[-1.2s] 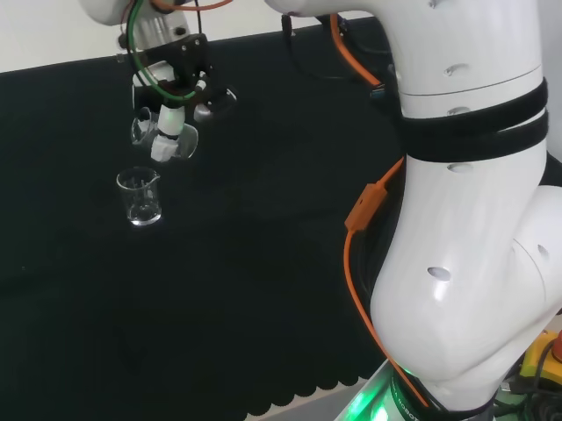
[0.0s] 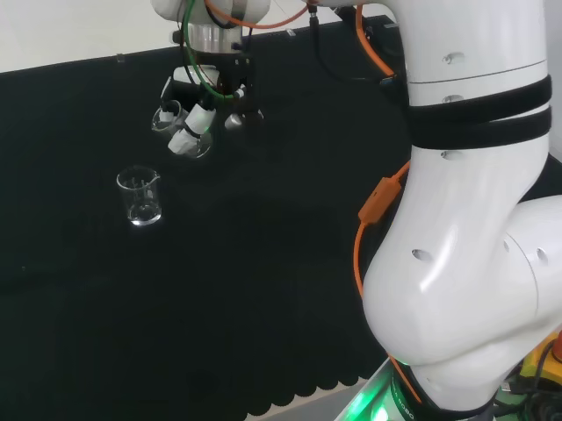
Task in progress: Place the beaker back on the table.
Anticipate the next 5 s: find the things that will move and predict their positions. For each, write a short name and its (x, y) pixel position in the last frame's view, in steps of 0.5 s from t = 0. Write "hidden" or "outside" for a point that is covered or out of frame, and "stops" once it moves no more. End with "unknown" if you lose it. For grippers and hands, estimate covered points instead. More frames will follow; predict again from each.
clear glass beaker: (183, 130) (185, 137) (187, 144) (189, 153) (189, 157) (190, 159) (191, 160) stops
robot's hand: (167, 133) (172, 137) (173, 144) (173, 154) (174, 157) (174, 156) (175, 156) (177, 160) (179, 158) (183, 152) (194, 131)

